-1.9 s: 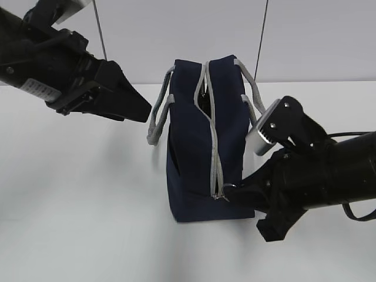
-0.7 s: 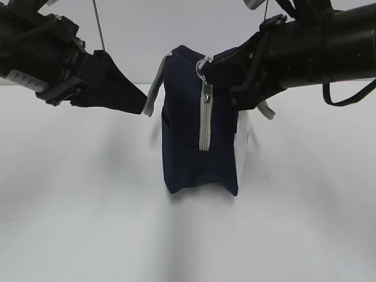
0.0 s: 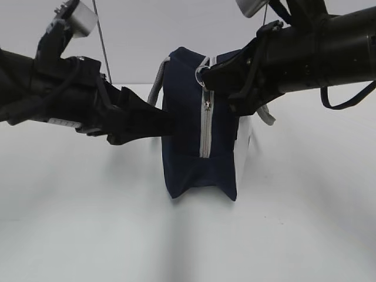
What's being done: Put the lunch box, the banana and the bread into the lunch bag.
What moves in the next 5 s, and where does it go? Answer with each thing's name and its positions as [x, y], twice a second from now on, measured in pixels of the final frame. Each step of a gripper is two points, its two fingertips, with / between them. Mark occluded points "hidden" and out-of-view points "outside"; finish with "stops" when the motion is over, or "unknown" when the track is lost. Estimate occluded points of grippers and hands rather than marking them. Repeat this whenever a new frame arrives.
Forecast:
navy lunch bag with grey zipper: [204, 123] [204, 126] [205, 127] [205, 128] [207, 131] [208, 140] [206, 147] [206, 146] [207, 147] stops
robot's left gripper: [157, 114]/[177, 124] [170, 124]/[189, 136] [175, 121]/[191, 128] [189, 127]/[189, 128] [193, 135]/[193, 135] [189, 159]/[189, 159] [185, 170]/[185, 171] [182, 177]/[182, 178] [180, 182]/[180, 182] [180, 182]/[180, 182] [178, 187]/[178, 188]
robot's right gripper: [211, 78]/[211, 78] [208, 84]/[208, 84] [208, 85]/[208, 85] [207, 82]/[207, 82] [213, 31]/[213, 31] [211, 56]/[211, 56] [207, 67]/[207, 67] [208, 45]/[208, 45] [202, 47]/[202, 47] [203, 41]/[203, 41] [216, 40]/[216, 40]

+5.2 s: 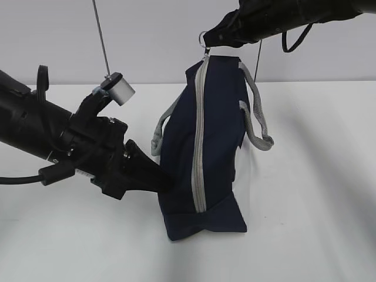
navy lunch bag with grey zipper: [206, 150] [205, 152] [205, 152] [205, 152] [206, 152] [206, 152] [206, 152] [208, 152] [214, 151] [216, 152] [211, 152]
robot's left gripper: [177, 191]/[177, 191] [175, 192]/[175, 192] [153, 153]/[170, 152] [156, 89]/[177, 70] [176, 79]/[191, 60] [186, 85]/[198, 69] [194, 77]/[194, 76] [202, 72]/[202, 72] [205, 62]/[205, 62] [206, 63]/[207, 61] [166, 76]/[187, 65]
robot's right gripper: [214, 40]/[214, 40] [205, 49]/[205, 49] [204, 56]/[204, 56] [205, 58]/[205, 58] [205, 58]/[205, 58] [205, 58]/[205, 58] [207, 54]/[207, 54] [207, 60]/[207, 60] [217, 75]/[217, 75] [220, 81]/[221, 80] [214, 66]/[225, 59]

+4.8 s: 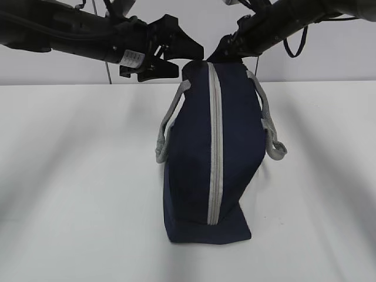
navy lunch bag with grey zipper: [214, 152] [206, 152] stops
robot's left gripper: [186, 70]/[204, 55] [132, 76]/[155, 71] [55, 76]/[85, 75] outside outside stops
robot's right gripper: [214, 69]/[225, 61] [227, 56]/[244, 54] [256, 28]/[281, 33] [314, 57]/[343, 61] outside outside stops

